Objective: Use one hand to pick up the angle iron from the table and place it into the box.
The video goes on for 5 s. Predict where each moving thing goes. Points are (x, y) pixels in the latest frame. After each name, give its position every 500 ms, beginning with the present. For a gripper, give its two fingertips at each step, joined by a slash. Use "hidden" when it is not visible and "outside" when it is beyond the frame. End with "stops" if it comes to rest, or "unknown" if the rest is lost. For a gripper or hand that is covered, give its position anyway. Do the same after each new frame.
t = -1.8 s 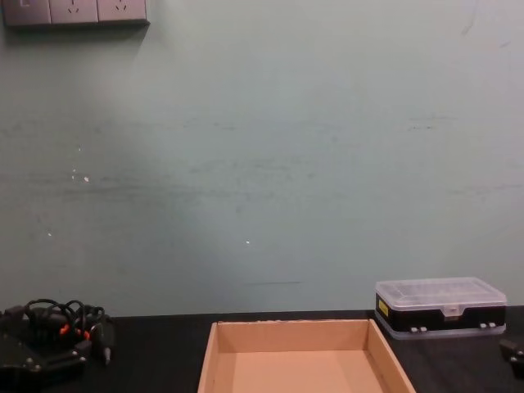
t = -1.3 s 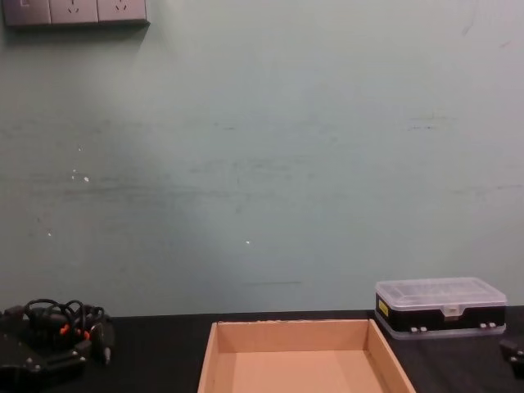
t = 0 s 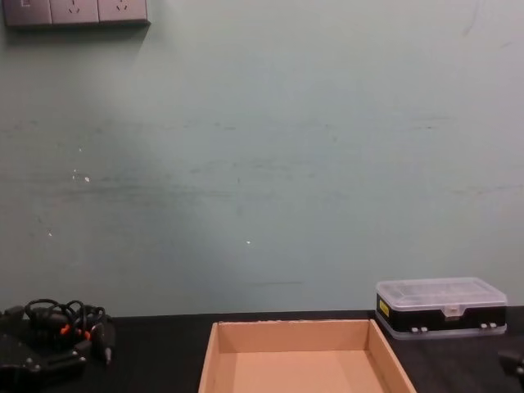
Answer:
silver angle iron: hidden hidden hidden hidden hidden hidden hidden hidden (421, 358) (346, 336) (315, 333)
robot's right gripper: (508, 363)/outside outside outside outside outside outside outside outside (417, 345)/(425, 335) (336, 333)/(344, 326) (316, 330)/(324, 325)

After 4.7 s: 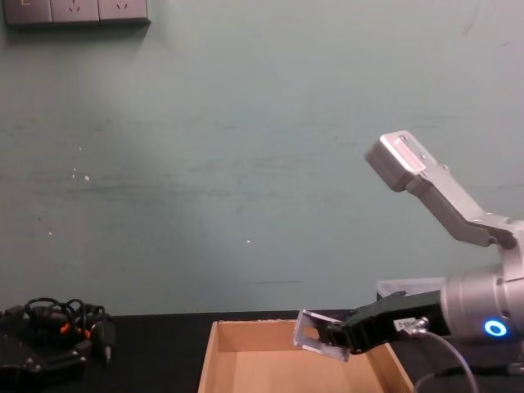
silver angle iron: (323, 335) (310, 332) (306, 339) (298, 358) (295, 370) stops
robot's right gripper: (323, 333)/(332, 327) (311, 331)/(320, 327) (307, 340)/(316, 336) (302, 342)/(318, 334) (290, 347)/(328, 331) (293, 341)/(338, 319) (331, 334)/(374, 307) outside/(454, 373) outside outside outside

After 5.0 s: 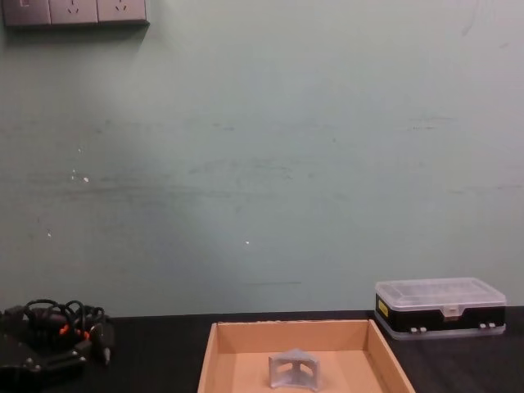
silver angle iron: hidden hidden hidden hidden hidden hidden (366, 332) (360, 333) (351, 344) (353, 348) (357, 369)
robot's right gripper: outside outside outside outside outside outside (377, 340)/(391, 321) (357, 322)/(375, 309) (346, 333)/(364, 322) (343, 334)/(366, 319) (335, 339)/(375, 314)

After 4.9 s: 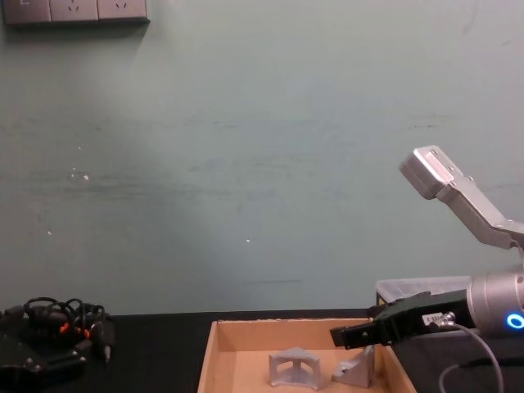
robot's right gripper: (336, 338)/(373, 315) (335, 338)/(375, 312) (335, 337)/(374, 307) outside/(409, 358) outside outside outside outside outside outside outside

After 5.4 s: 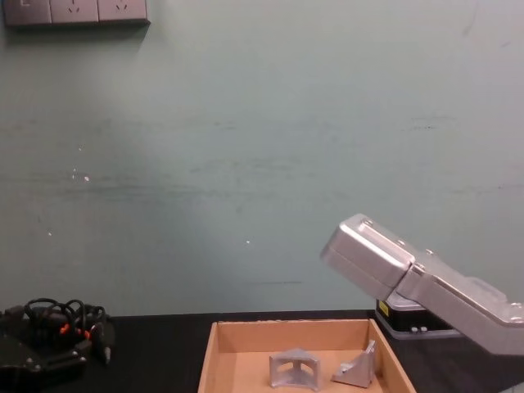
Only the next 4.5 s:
silver angle iron: hidden hidden (287, 364) (277, 366) (263, 369) (262, 378) (260, 385) stops
robot's right gripper: outside outside (289, 386)/(302, 369) (276, 348)/(289, 335) (260, 367)/(273, 353) (262, 372)/(275, 358) (251, 381)/(282, 349) (286, 357)/(332, 316) (337, 335)/(391, 299) (342, 346)/(396, 310)

